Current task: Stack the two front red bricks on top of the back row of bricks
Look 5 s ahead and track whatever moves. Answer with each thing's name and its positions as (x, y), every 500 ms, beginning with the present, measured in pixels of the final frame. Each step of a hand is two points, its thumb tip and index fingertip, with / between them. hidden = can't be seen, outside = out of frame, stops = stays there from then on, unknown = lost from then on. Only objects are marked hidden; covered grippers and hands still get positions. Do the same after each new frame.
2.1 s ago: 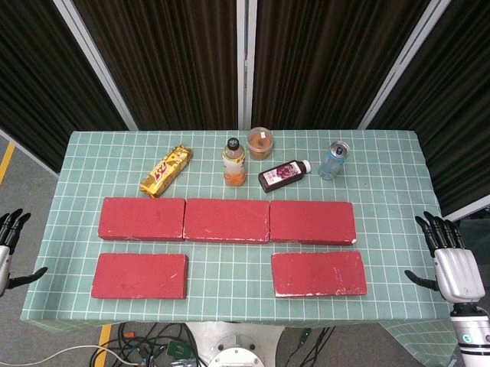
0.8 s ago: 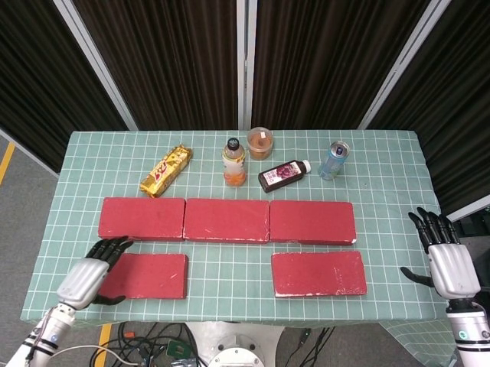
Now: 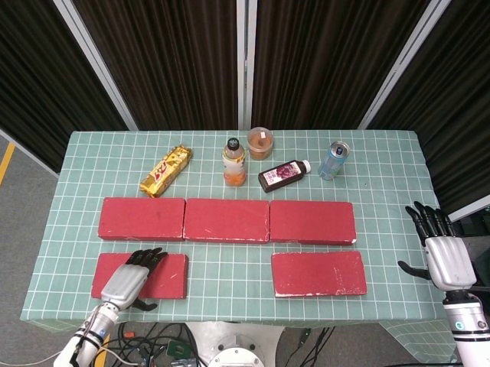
red brick: (139, 276) (139, 276) (139, 276) (135, 263) (140, 235) (162, 214) (165, 213) (170, 213) (173, 215) stops
left robot hand: (157, 305)/(168, 253) (158, 301)/(167, 250) (157, 300)/(164, 248) (154, 288)/(160, 234) (159, 260)/(167, 206) (179, 238)/(189, 187) (184, 234)/(190, 184) (188, 234)/(195, 185) (190, 236)/(198, 187) stops
right robot hand: (398, 262)/(406, 207) (399, 263)/(407, 208) (400, 262)/(410, 208) (403, 261)/(415, 206) (404, 260)/(417, 204) (401, 261)/(414, 205) (403, 261)/(417, 205) stops

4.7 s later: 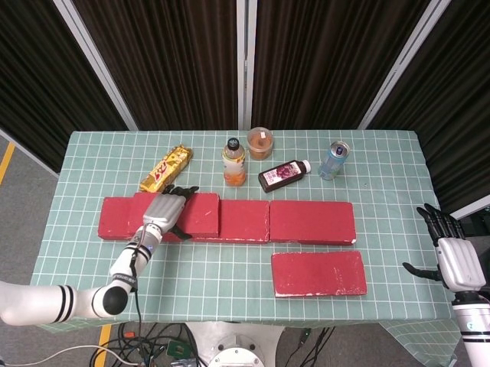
left robot hand: (192, 236)/(199, 187) (192, 239)/(201, 189) (192, 239)/(201, 190) (191, 239)/(201, 191) (176, 238)/(187, 187) (117, 247)/(113, 193) (68, 256)/(54, 200) (67, 261)/(51, 204) (63, 262)/(47, 206) stops
right robot hand: (403, 264)/(417, 208) (403, 264)/(418, 208) (403, 265)/(416, 209) (403, 264)/(418, 208) (407, 265)/(422, 209) (381, 283)/(378, 228) (357, 300)/(338, 246) (341, 303)/(322, 252) (335, 301)/(316, 250) (330, 299)/(313, 249) (328, 299)/(312, 248)

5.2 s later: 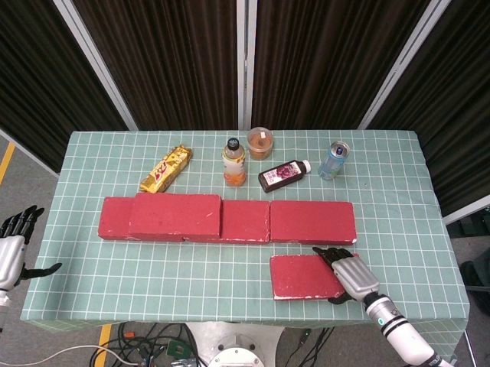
red brick with chipped edge: (316, 277) (317, 258) (300, 223) (281, 214) (272, 214) (269, 215) (267, 216) stops
left robot hand: (61, 265)/(44, 209) (63, 265)/(45, 209) (66, 265)/(49, 208) (70, 268)/(55, 212) (75, 274)/(64, 218) (78, 276)/(68, 220) (79, 277)/(69, 221) stops
right robot hand: (328, 300)/(312, 248) (329, 282)/(315, 227) (313, 245)/(298, 193) (294, 234)/(280, 187) (283, 234)/(271, 188) (281, 235)/(268, 189) (279, 236)/(266, 190) (276, 236)/(262, 190) stops

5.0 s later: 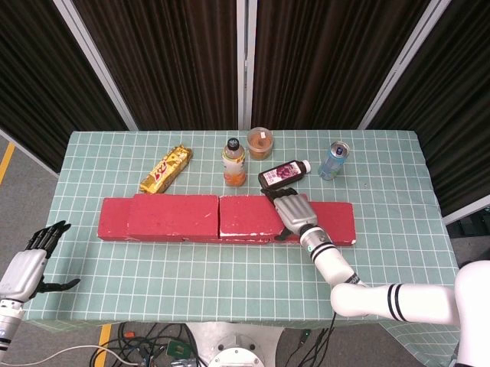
right robot hand: (275, 238)/(261, 190) (276, 239)/(261, 191) (271, 239)/(256, 190) (257, 240)/(243, 190) (257, 236)/(244, 186) (278, 226)/(271, 173) (306, 211)/(304, 160) (316, 209)/(314, 161) (310, 215)/(307, 166) (309, 218)/(307, 168) (308, 219)/(306, 169)

